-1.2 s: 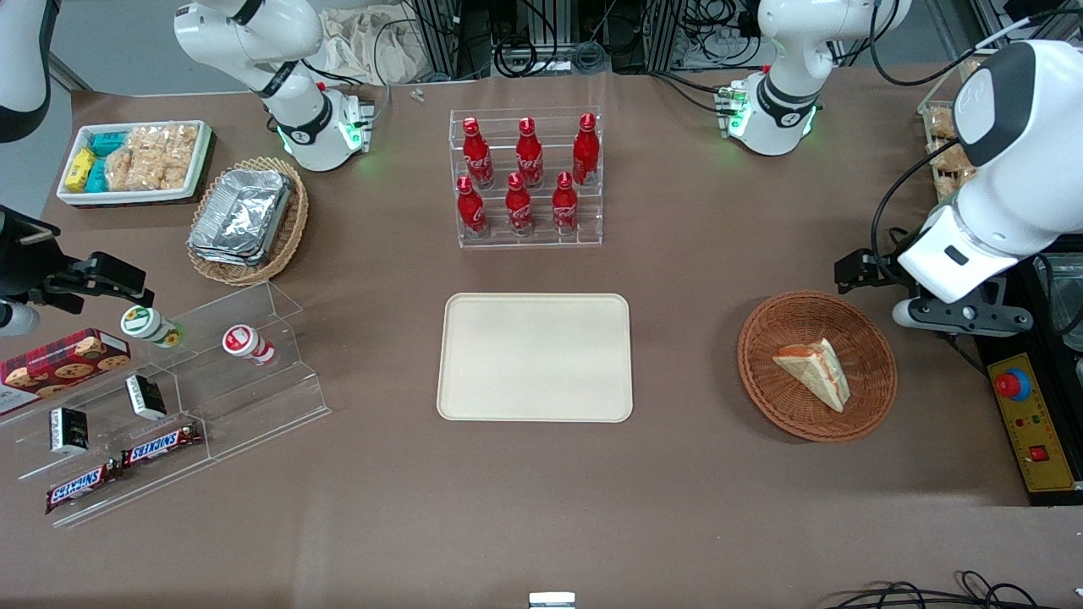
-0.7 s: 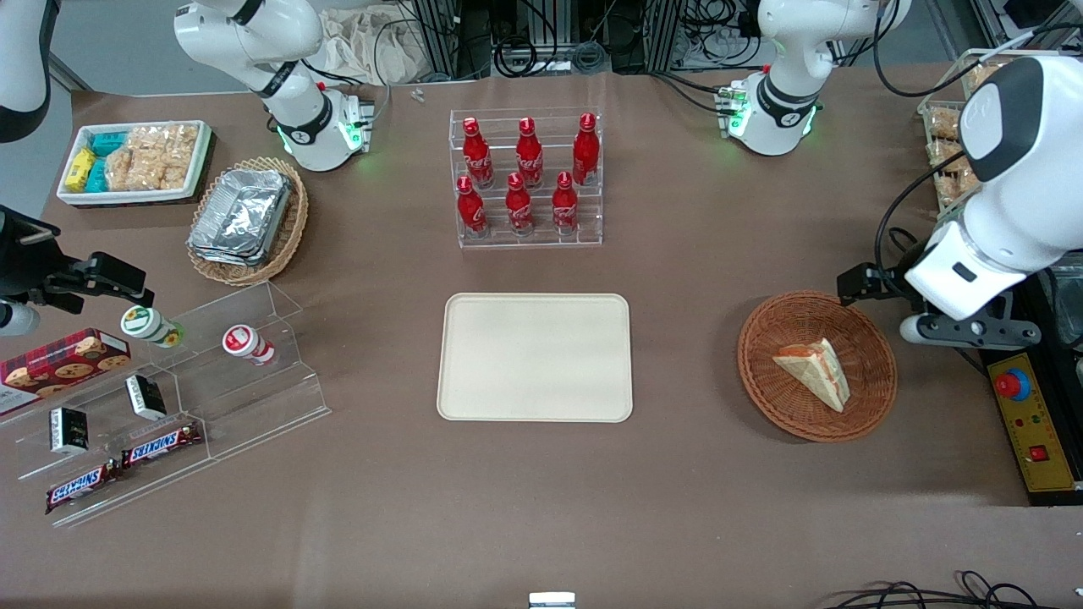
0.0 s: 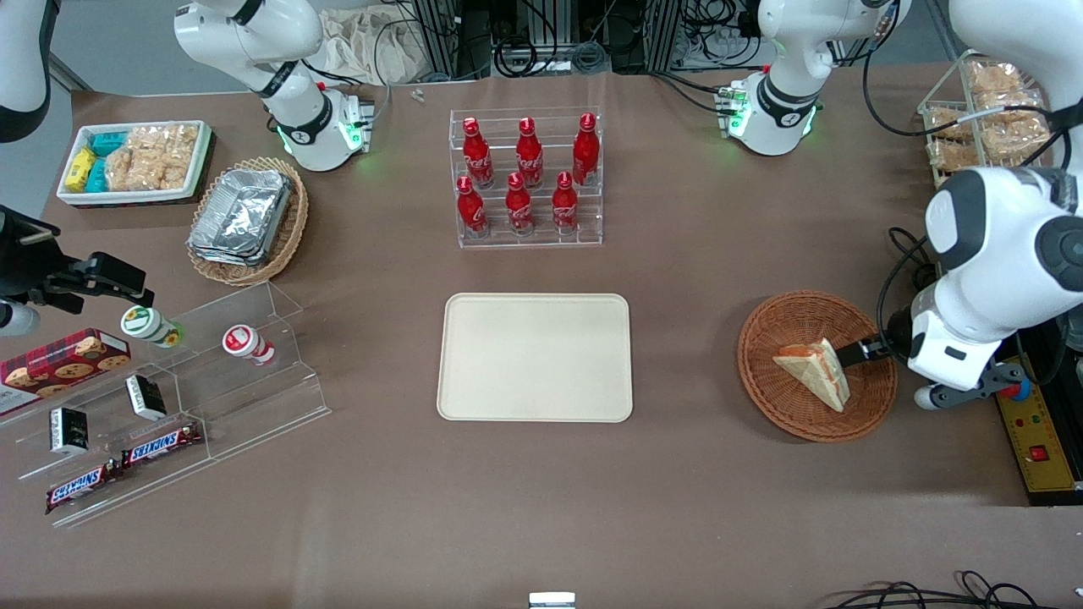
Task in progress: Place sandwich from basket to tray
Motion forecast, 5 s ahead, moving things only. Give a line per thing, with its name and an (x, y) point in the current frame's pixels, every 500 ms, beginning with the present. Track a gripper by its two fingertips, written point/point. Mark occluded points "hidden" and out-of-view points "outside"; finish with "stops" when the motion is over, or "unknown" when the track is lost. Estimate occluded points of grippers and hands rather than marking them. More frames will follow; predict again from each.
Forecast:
triangular sandwich: (816, 370) (816, 370) (816, 370) (816, 370) (816, 370) (816, 370) (823, 370) (822, 361) (800, 334) (664, 329) (614, 341)
gripper: (847, 369)/(897, 352) (836, 381)/(878, 355) (831, 386)/(867, 354) (825, 391)/(858, 358) (819, 391)/(851, 359) (809, 388)/(841, 356) (817, 382)/(829, 368) (844, 370)/(850, 363) (811, 334)/(821, 328) (665, 322)/(675, 320) (615, 329)/(624, 329)

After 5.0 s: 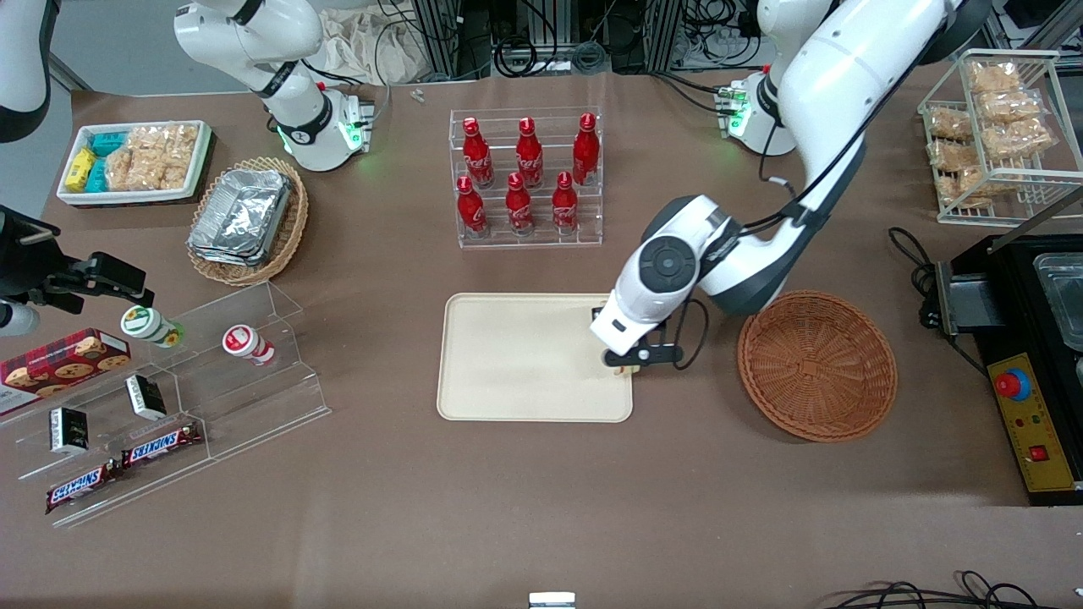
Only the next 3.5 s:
gripper: (618, 329)/(627, 328) (602, 341)/(610, 340) (595, 361)/(631, 357) (688, 386)/(740, 367) (789, 370)/(844, 354) (785, 330)/(841, 317) (785, 322)/(842, 312) (807, 298)/(867, 298)

